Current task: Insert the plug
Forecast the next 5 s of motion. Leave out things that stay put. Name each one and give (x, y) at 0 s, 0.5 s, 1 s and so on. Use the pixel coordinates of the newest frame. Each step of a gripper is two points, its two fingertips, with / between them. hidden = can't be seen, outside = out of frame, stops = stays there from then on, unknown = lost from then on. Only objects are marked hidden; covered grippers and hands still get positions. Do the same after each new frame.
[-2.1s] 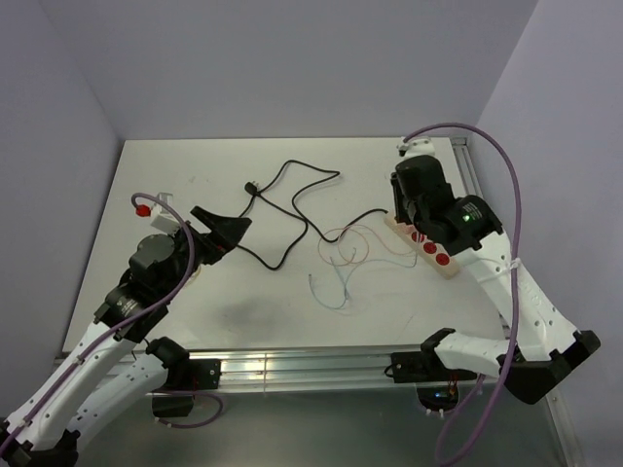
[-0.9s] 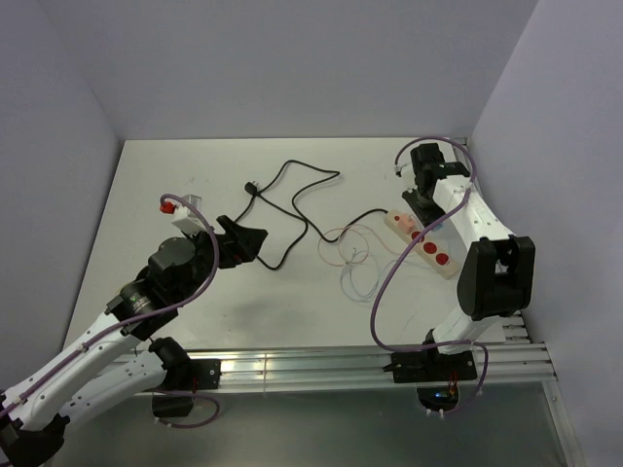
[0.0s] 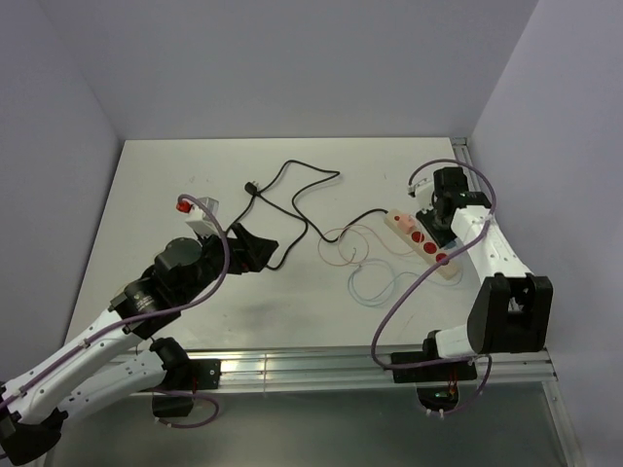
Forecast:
blue charger plug: (448, 242) (438, 252) (437, 249) (436, 247) stops
robot's left gripper: (248, 242)/(275, 242) (253, 246)/(281, 251) stops
robot's right gripper: (441, 244)/(449, 238) (432, 255)/(439, 249) (431, 252)/(439, 247) (430, 250)/(437, 245) (429, 248)/(436, 243) (426, 250)/(433, 245) stops

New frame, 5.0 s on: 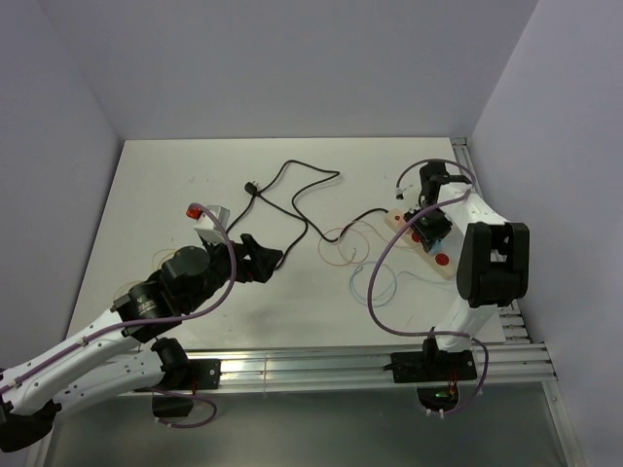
blue charger plug: (434, 245) (435, 246) (447, 241) (453, 231) (406, 207) (334, 231) (324, 246) (303, 256) (296, 257) (298, 258) (283, 233)
robot's left gripper: (250, 247)/(280, 251) (252, 249)/(282, 255) (262, 257)/(290, 265) (260, 257)/(287, 264) (273, 252)/(297, 263) (278, 237)/(300, 259) (277, 240)/(294, 277) (285, 236)/(301, 280) (290, 243)/(300, 276) (292, 247)/(299, 267) (274, 225)/(285, 243)
robot's right gripper: (428, 253)/(435, 248) (429, 251)/(436, 247) (444, 246)/(453, 241) (450, 232)/(460, 230) (398, 203)/(408, 203) (325, 230)/(329, 229) (318, 246)/(318, 243) (296, 255)/(296, 255) (288, 258)/(289, 258) (286, 258)/(286, 259) (292, 217)/(310, 217)

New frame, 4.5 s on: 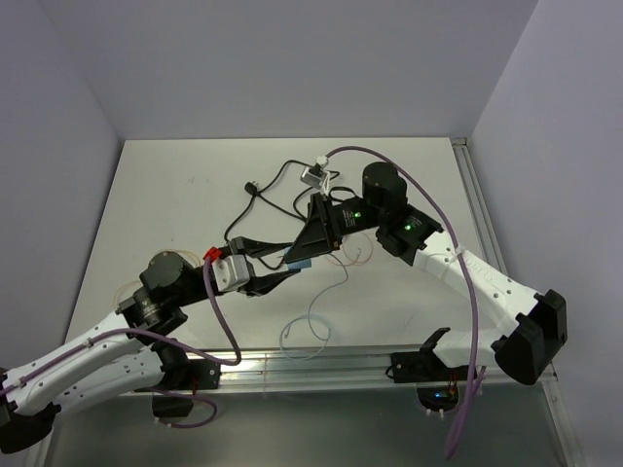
blue charger plug: (298, 258) (281, 231) (278, 210) (281, 217) (282, 224) (277, 206) (295, 177) hidden hidden hidden hidden
robot's left gripper: (292, 246)/(299, 266) (274, 223)/(285, 241) (270, 198)/(283, 214) (273, 209)/(286, 227) (275, 216)/(287, 235) (268, 203)/(292, 238) (218, 202)/(255, 224) (227, 212)/(261, 234) (233, 218)/(265, 241) (243, 224)/(272, 250) (244, 227)/(271, 255)
robot's right gripper: (285, 258)/(285, 258) (293, 213)/(312, 214) (288, 201)/(302, 212) (283, 213)/(297, 218) (282, 223)/(287, 222) (272, 220)/(276, 217) (324, 138)/(333, 133) (378, 127)/(386, 122) (435, 201)/(444, 197) (442, 239)/(450, 235) (433, 248)/(441, 243)

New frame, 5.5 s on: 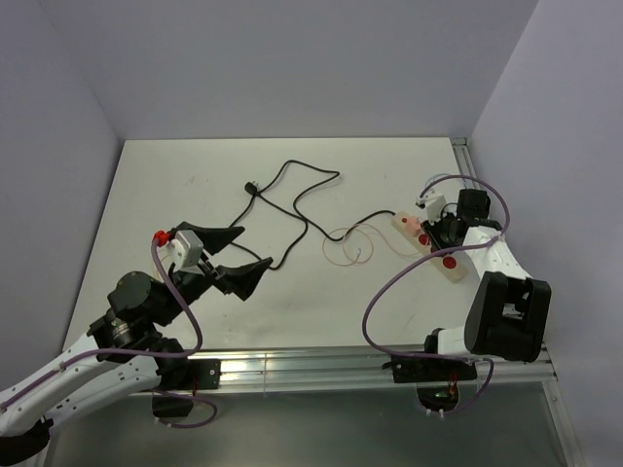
robot's left gripper: (244, 228)/(271, 257) (243, 229)/(270, 259) (242, 229)/(269, 258) (241, 228)/(269, 258) (241, 228)/(269, 258) (243, 229)/(272, 257) (243, 229)/(272, 257) (243, 229)/(272, 257) (245, 229)/(273, 256) (240, 226)/(271, 251) (250, 217)/(283, 231)
robot's right gripper: (435, 247)/(442, 242) (433, 254)/(441, 249) (437, 248)/(444, 244) (435, 249)/(443, 244) (433, 253)/(440, 248) (433, 254)/(440, 249) (434, 254)/(442, 250) (437, 258)/(444, 253) (444, 261)/(470, 247) (448, 229)/(480, 219) (430, 162)/(463, 172)

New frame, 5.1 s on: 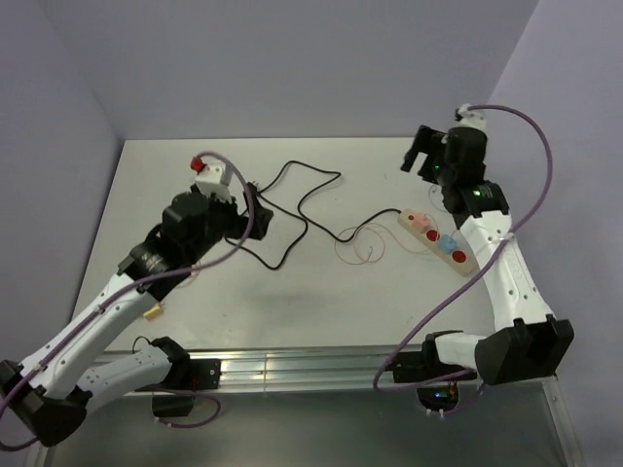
yellow charger plug: (151, 308) (151, 308) (151, 308) (151, 309) (150, 310) (166, 217) (257, 211) (285, 236) (299, 251) (302, 253) hidden
robot's left gripper: (237, 207)/(271, 213) (149, 237)/(173, 210) (118, 304)/(123, 273) (147, 329)/(147, 304) (146, 321)/(146, 307) (154, 217)/(164, 202) (253, 200)/(267, 202) (272, 215)/(286, 223) (297, 244)/(308, 257) (296, 246)/(307, 260) (293, 253)/(305, 267)
robot's right gripper: (407, 156)/(440, 167) (321, 217)/(355, 216) (320, 248)/(350, 246) (322, 253)/(352, 249) (325, 254)/(355, 249) (325, 241)/(357, 237) (317, 232)/(345, 229) (330, 213)/(358, 208) (319, 212)/(343, 209) (303, 234)/(324, 233) (293, 259)/(312, 259)

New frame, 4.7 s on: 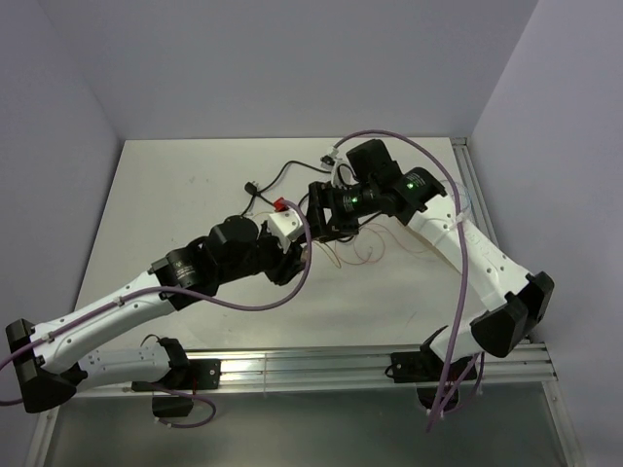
yellow charger plug: (304, 254) hidden hidden hidden hidden (327, 203) hidden hidden hidden hidden hidden
robot's left gripper: (296, 248)/(307, 263) (293, 256)/(304, 271) (292, 260)/(303, 275) (292, 260)/(303, 276) (263, 234)/(293, 264) (221, 225)/(256, 245) (227, 233)/(261, 253) (225, 233)/(260, 252) (229, 235)/(262, 255) (233, 238)/(263, 261) (231, 239)/(261, 263)
robot's right gripper: (298, 240)/(318, 240) (291, 266)/(308, 265) (289, 274)/(306, 273) (287, 276)/(295, 275) (289, 276)/(297, 275) (315, 224)/(324, 222) (358, 67)/(370, 64) (379, 140)/(389, 134) (403, 190)/(412, 185) (448, 211)/(458, 205) (441, 220)/(449, 214)

